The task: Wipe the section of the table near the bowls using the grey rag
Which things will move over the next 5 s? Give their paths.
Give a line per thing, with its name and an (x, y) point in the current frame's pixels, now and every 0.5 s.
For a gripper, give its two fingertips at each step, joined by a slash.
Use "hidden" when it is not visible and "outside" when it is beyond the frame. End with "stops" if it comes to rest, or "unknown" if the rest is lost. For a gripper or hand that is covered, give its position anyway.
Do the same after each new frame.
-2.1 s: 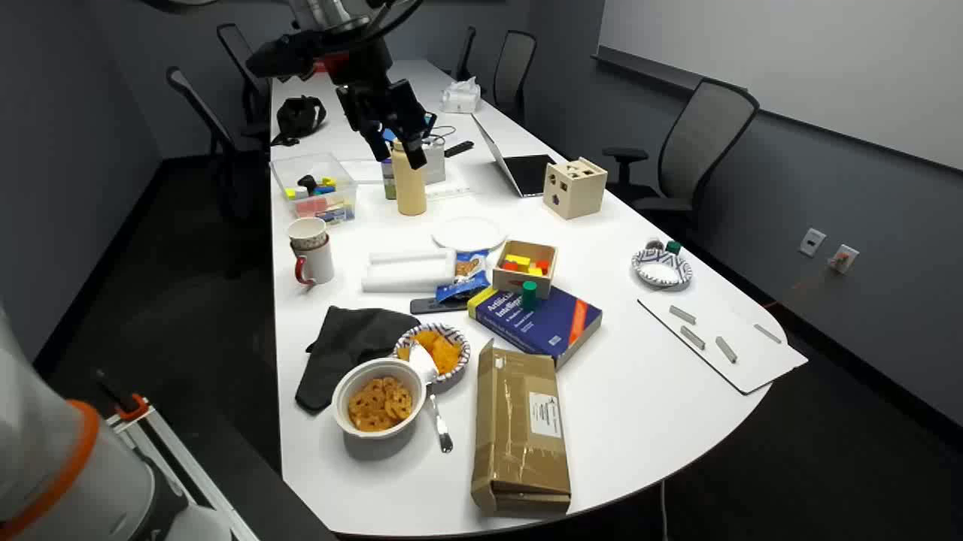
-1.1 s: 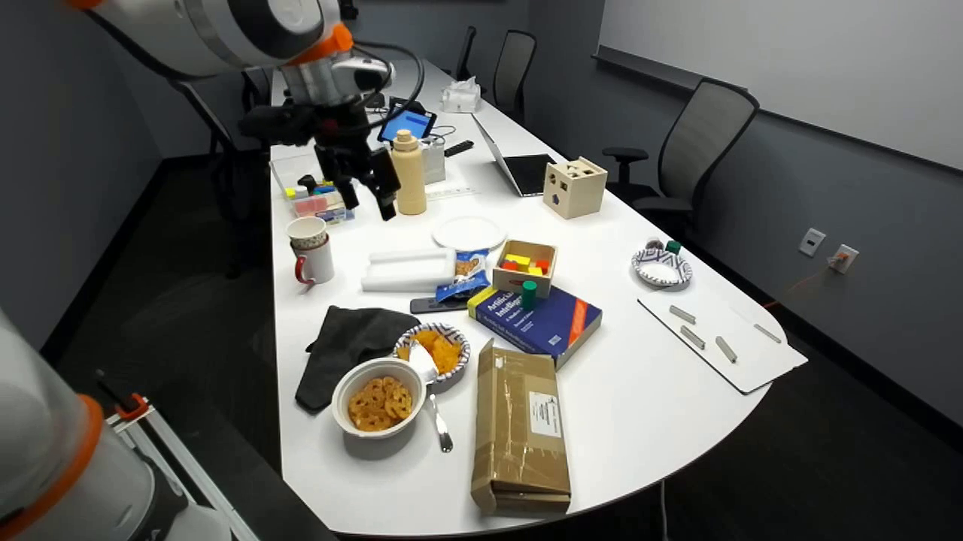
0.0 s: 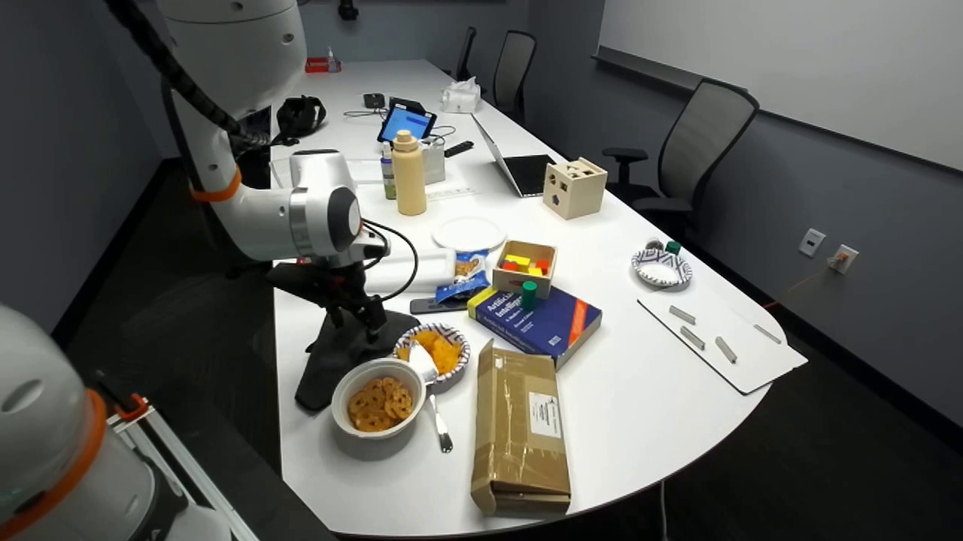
dark grey rag: (349, 349) (349, 348) (351, 346) (347, 329) (339, 318) (328, 318) (347, 339) (359, 355) (339, 351) (319, 346) (318, 352)
gripper: (373, 340)/(340, 326) (379, 343)/(354, 330) (367, 341)/(358, 336) (363, 326)/(362, 325) (351, 307)/(349, 306) (338, 312)/(336, 311) (353, 341)/(352, 340) (374, 347)/(372, 346) (362, 332)/(361, 330) (332, 330)/(331, 329) (326, 354)/(324, 353)

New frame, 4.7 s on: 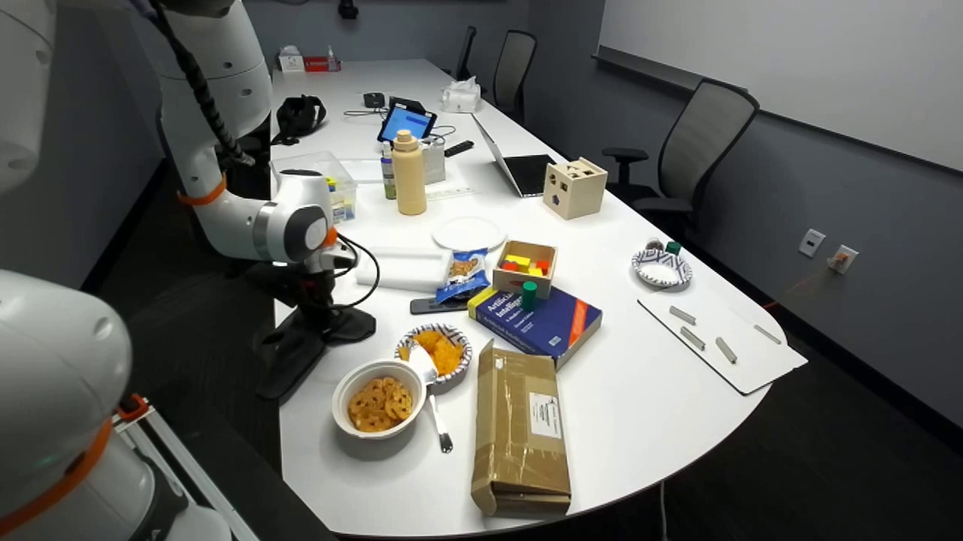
dark grey rag: (310, 344) (325, 359) (340, 374) (352, 353) (344, 334) (320, 334) (333, 343) (344, 350) (339, 333) (328, 331) (324, 335)
gripper: (323, 338)/(321, 337) (342, 370)/(340, 369) (358, 372)/(356, 371) (369, 349)/(367, 348) (357, 329)/(355, 328) (330, 331)/(328, 330) (344, 356)/(343, 355) (358, 347)/(357, 346) (359, 326)/(357, 325) (340, 318)/(339, 317) (333, 349)/(331, 349)

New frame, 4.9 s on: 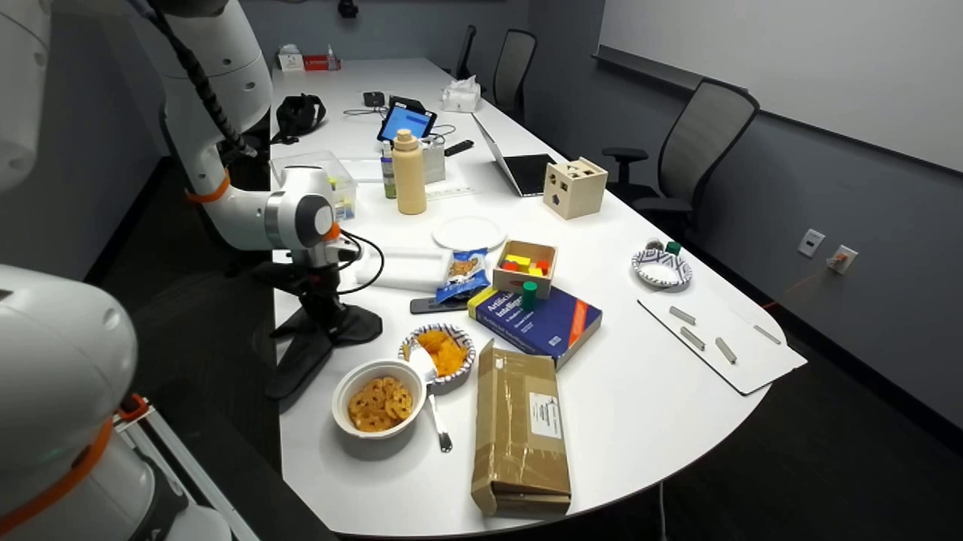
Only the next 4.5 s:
dark grey rag: (318, 343) (340, 316) (363, 289) (381, 263) (385, 243) (395, 233) (410, 248) stops
gripper: (330, 340)/(328, 339) (348, 357)/(346, 357) (357, 311)/(356, 310) (381, 245)/(379, 244) (374, 230)/(373, 228) (395, 211)/(395, 210) (412, 242)/(411, 241) (411, 237)/(410, 236) (403, 233)/(403, 232) (403, 244)/(405, 239)

